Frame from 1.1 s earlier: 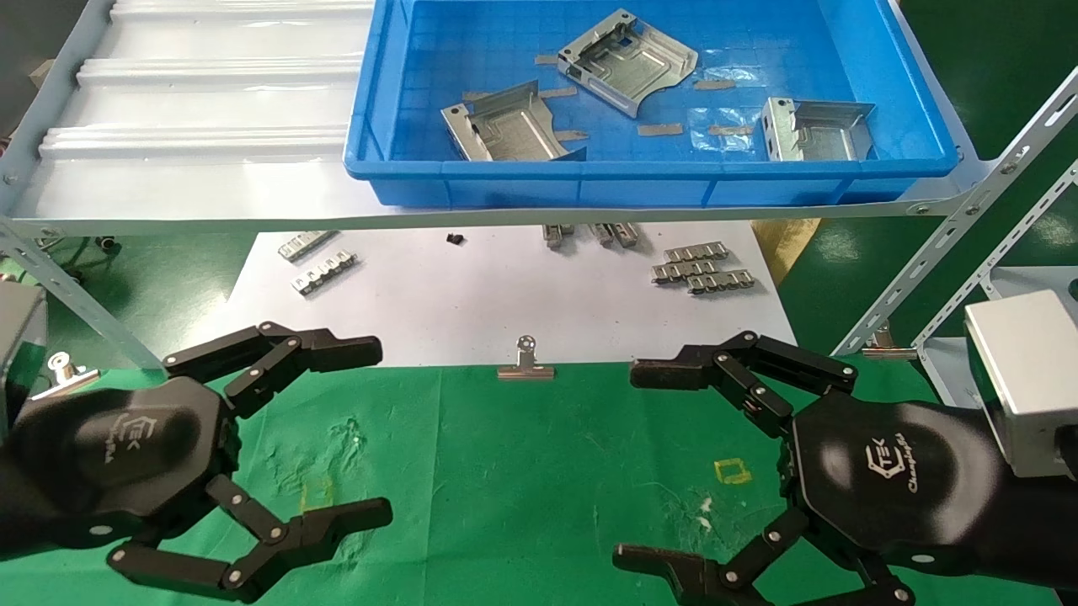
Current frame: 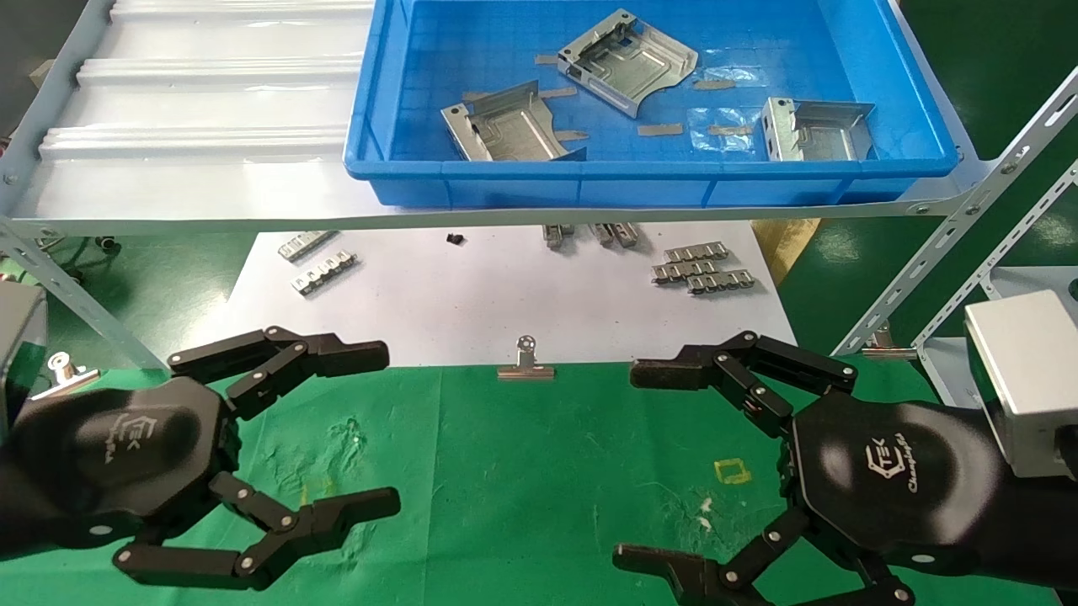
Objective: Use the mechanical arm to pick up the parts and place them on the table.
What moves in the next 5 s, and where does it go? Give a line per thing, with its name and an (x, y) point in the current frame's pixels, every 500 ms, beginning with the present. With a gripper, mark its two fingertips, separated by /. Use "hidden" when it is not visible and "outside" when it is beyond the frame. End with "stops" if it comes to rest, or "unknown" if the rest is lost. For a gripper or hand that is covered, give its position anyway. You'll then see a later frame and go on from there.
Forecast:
silver sheet metal bracket: (627, 62) (627, 62) (627, 62) (627, 62) (627, 62) (627, 62) (627, 62) (626, 61) (625, 50) (624, 33) (608, 32)
robot's left gripper: (383, 476)/(380, 344) (397, 450)/(394, 360) (406, 419)/(405, 384) (407, 405)/(407, 397) (407, 404)/(407, 397) (407, 404)/(407, 397) (407, 412)/(406, 390) (401, 442)/(397, 366) (385, 473)/(382, 346) (379, 482)/(376, 340) (379, 482)/(376, 340)
robot's right gripper: (636, 578)/(638, 423) (636, 578)/(638, 423) (636, 578)/(638, 423) (630, 548)/(636, 401) (571, 195)/(614, 120) (551, 100)/(600, 50) (560, 94)/(609, 57) (565, 94)/(597, 72) (568, 97)/(580, 89) (565, 77)/(572, 72) (567, 133)/(571, 125)

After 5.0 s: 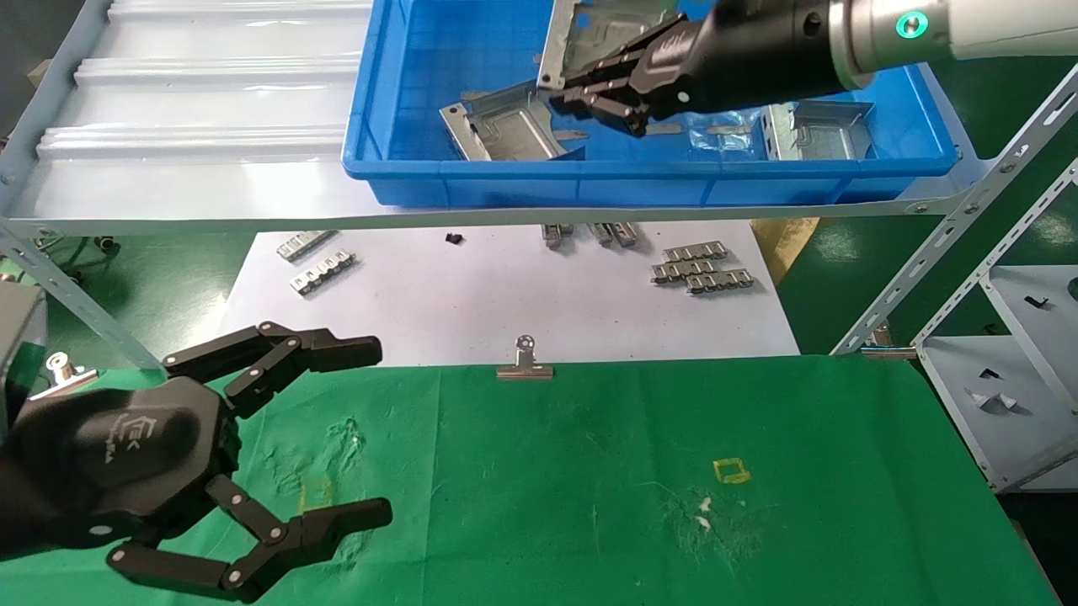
silver sheet metal bracket: (608, 32) (652, 89) (716, 247) (783, 444) (761, 448) (739, 451) (726, 453) stops
robot's right gripper: (567, 133)/(571, 125) (632, 205)/(633, 195) (720, 356)/(719, 345) (777, 524)/(776, 514) (742, 538)/(741, 530) (731, 530)/(730, 522) (727, 516)/(726, 501) (691, 454)/(694, 413) (680, 463)/(686, 396) (639, 485)/(647, 403) (617, 501)/(624, 404)

